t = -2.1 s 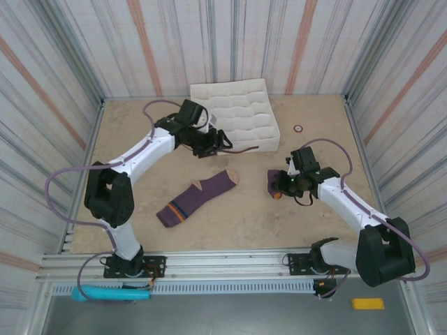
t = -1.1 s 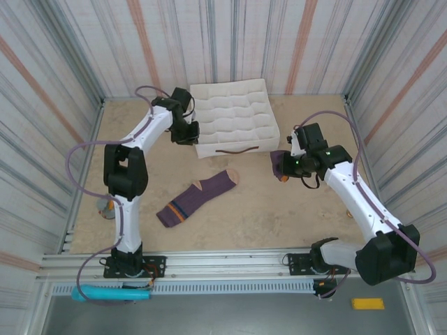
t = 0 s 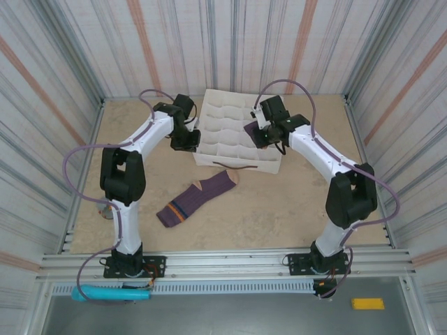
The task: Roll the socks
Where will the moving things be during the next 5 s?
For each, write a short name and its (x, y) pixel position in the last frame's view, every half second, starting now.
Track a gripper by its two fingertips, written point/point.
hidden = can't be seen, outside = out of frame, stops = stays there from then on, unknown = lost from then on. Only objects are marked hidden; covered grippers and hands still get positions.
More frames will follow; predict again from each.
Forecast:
rolled purple sock: (255, 133) (249, 138) (245, 142) (247, 146) (249, 149) (251, 151) (250, 151) (253, 151) stops
white divided organizer box: (239, 132) (239, 132) (239, 133) (241, 137) (241, 137) (242, 139) stops
robot's left gripper: (195, 151)/(195, 151) (195, 151)/(195, 151) (194, 151)/(195, 151) (194, 151)/(195, 151) (194, 152)/(195, 151) (194, 152)/(194, 152) (194, 152)/(194, 152) (194, 152)/(194, 152) (186, 151)/(197, 148) (191, 117)/(200, 115) (205, 134)/(210, 134)
robot's right gripper: (256, 138)/(260, 137) (248, 130)/(251, 128) (248, 145)/(251, 144) (250, 151)/(253, 149) (250, 155)/(253, 154) (254, 157)/(257, 155) (253, 158)/(256, 156) (252, 158)/(256, 156) (254, 157)/(258, 156) stops

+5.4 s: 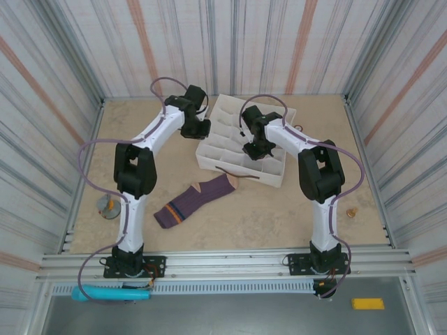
rolled purple sock: (255, 152) (255, 151) (254, 151) (254, 151) (253, 151) (253, 149) (252, 147) (252, 147) (251, 148) (249, 134) (247, 126)
white divided organizer box: (246, 140) (244, 142) (244, 142) (244, 142) (244, 142) (244, 141) (243, 139) (243, 138) (243, 138) (241, 127) (239, 119)
robot's left gripper: (203, 138)/(203, 138) (201, 140)/(201, 140) (201, 140)/(201, 140) (201, 140)/(201, 140) (201, 140)/(201, 140) (200, 140)/(201, 140) (200, 140)/(200, 140) (200, 140)/(201, 140) (200, 140)/(200, 140) (200, 138)/(200, 137) (187, 134)/(200, 128)
robot's right gripper: (256, 157)/(259, 155) (250, 158)/(262, 150) (245, 151)/(259, 142) (252, 149)/(256, 148) (255, 157)/(255, 157) (255, 158)/(255, 158) (254, 142)/(261, 140) (252, 141)/(258, 140) (257, 153)/(259, 153) (248, 136)/(264, 133) (249, 153)/(265, 151)

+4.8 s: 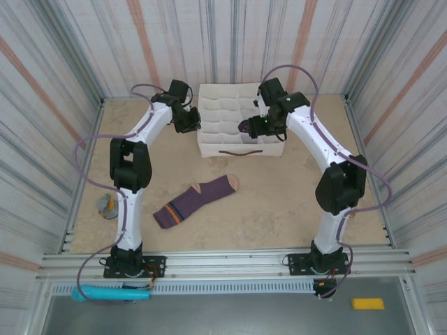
purple sock with striped cuff: (197, 200) (197, 200) (197, 200) (208, 194) (220, 188) (229, 184) (230, 184) (230, 184) (238, 183) (249, 183) (254, 181)
robot's left gripper: (196, 129)/(200, 127) (183, 138)/(200, 131) (175, 170)/(193, 163) (169, 190)/(188, 184) (170, 191)/(188, 185) (181, 190)/(197, 186) (184, 199)/(196, 195) (188, 201)/(197, 196) (200, 199)/(202, 198) (224, 209)/(224, 209) (229, 209)/(230, 209)
robot's right gripper: (250, 134)/(268, 131) (241, 172)/(254, 170) (227, 184)/(239, 181) (230, 184)/(241, 182) (240, 181)/(241, 181) (264, 171)/(266, 170) (248, 171)/(266, 166) (241, 190)/(260, 184) (235, 207)/(249, 200) (234, 219)/(244, 211) (231, 224)/(241, 214)

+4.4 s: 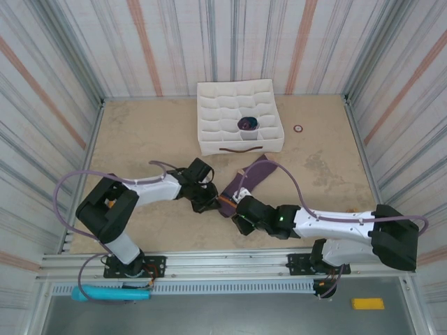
purple sock with striped cuff: (248, 183) (254, 181) (254, 181) (255, 180) (256, 180) (258, 178) (258, 177) (257, 176) stops
robot's left gripper: (219, 207)/(220, 206) (229, 209)/(230, 209) (228, 210)/(229, 210) (226, 211)/(231, 206) (218, 205)/(230, 197) (221, 202)/(231, 197) (226, 203)/(235, 200) (225, 195)/(233, 192) (223, 195)/(231, 191) (225, 187)/(230, 185) (224, 189)/(225, 188)
robot's right gripper: (233, 218)/(244, 210) (231, 223)/(242, 213) (231, 220)/(237, 213) (234, 214)/(234, 214) (236, 210)/(236, 210) (240, 204)/(241, 204) (241, 201)/(242, 201) (239, 198)/(239, 198) (235, 197)/(236, 197) (235, 195)/(236, 195) (229, 191)/(241, 187)

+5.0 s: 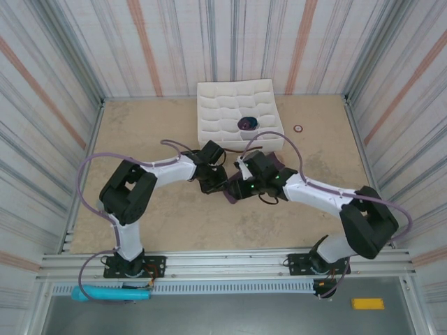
robot's left gripper: (224, 189)/(225, 188) (219, 190)/(220, 190) (219, 191)/(220, 190) (217, 193)/(224, 188) (211, 186)/(226, 175) (219, 190)/(230, 185) (226, 187)/(235, 183) (231, 186)/(239, 183) (235, 184)/(237, 183) (227, 187)/(229, 186) (224, 188)/(226, 187)
robot's right gripper: (228, 191)/(241, 187) (223, 204)/(234, 194) (223, 202)/(230, 195) (228, 197)/(228, 197) (231, 194)/(231, 194) (238, 193)/(238, 193) (241, 192)/(241, 192) (242, 191)/(242, 192) (243, 188)/(245, 191) (235, 185)/(248, 182) (228, 202)/(239, 192)

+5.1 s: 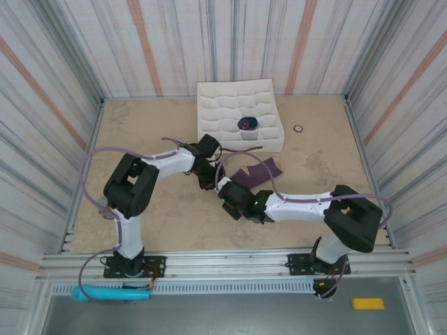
robot's left gripper: (224, 188)/(226, 187) (223, 188)/(225, 187) (217, 189)/(230, 181) (215, 184)/(230, 174) (217, 184)/(227, 177) (222, 185)/(231, 180) (226, 186)/(234, 181) (231, 183)/(234, 181) (228, 184)/(230, 183) (222, 185)/(224, 184) (222, 187)/(224, 186)
robot's right gripper: (228, 203)/(238, 193) (230, 199)/(235, 193) (233, 193)/(234, 192) (233, 193)/(234, 193) (235, 192)/(236, 192) (238, 193)/(239, 193) (239, 192)/(240, 193) (240, 192)/(240, 193) (238, 192)/(248, 193) (228, 202)/(240, 192) (226, 198)/(234, 189)

